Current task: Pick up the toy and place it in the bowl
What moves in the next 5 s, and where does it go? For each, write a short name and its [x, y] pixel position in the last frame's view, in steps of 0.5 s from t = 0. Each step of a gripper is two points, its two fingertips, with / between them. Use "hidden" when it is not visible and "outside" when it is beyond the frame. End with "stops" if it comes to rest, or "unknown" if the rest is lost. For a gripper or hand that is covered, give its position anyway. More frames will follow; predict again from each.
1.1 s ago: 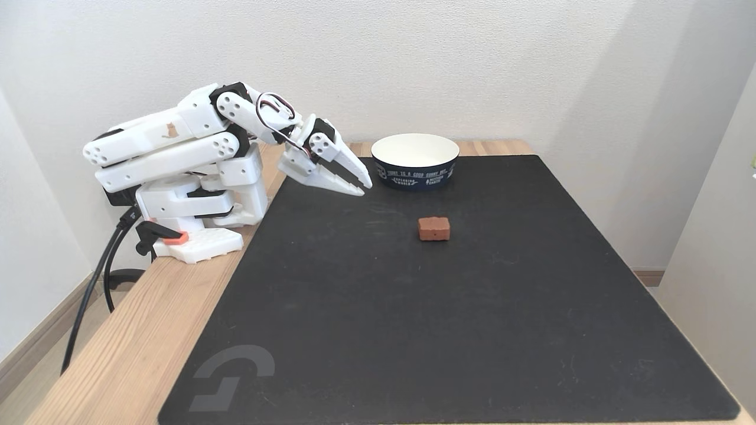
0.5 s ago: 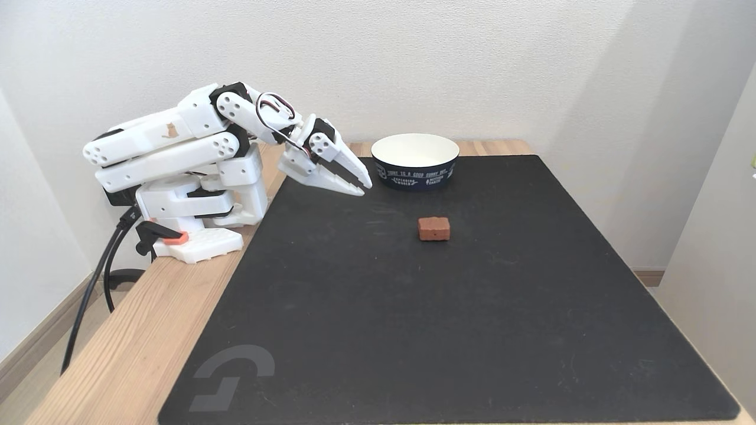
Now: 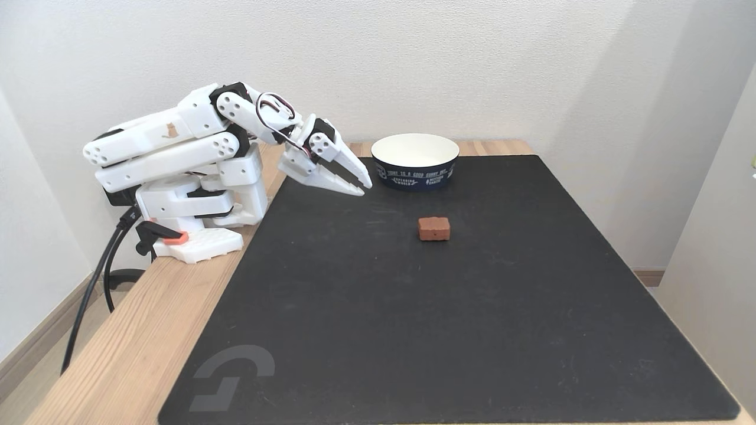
brown toy block: [433, 229] [433, 229] [433, 229] [433, 229] [433, 229] [433, 229] [433, 229] [433, 229] [433, 229] [433, 229] [441, 209]
white robot gripper: [363, 194]/[370, 187] [363, 194]/[370, 187] [363, 194]/[370, 187] [363, 194]/[370, 187] [363, 194]/[370, 187] [365, 192]/[383, 162] [369, 192]/[414, 140] [384, 197]/[452, 167] [405, 225]/[479, 218] [404, 233]/[476, 228] [416, 215]/[473, 209]

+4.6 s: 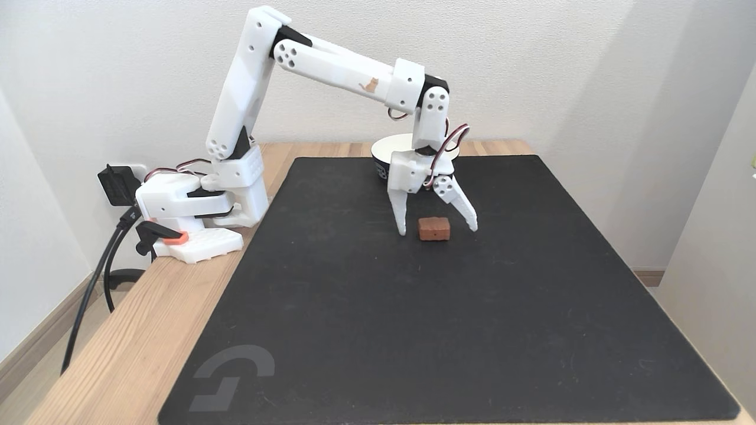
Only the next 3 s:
brown toy block: [433, 229] [443, 204] [452, 179] [433, 148] [417, 161] stops
white robot gripper: [403, 234]/[475, 229] [419, 210]/[473, 204] [436, 187]/[471, 178] [424, 141]/[465, 113] [416, 132]/[467, 83] [392, 162]/[421, 133] [369, 192]/[376, 184]

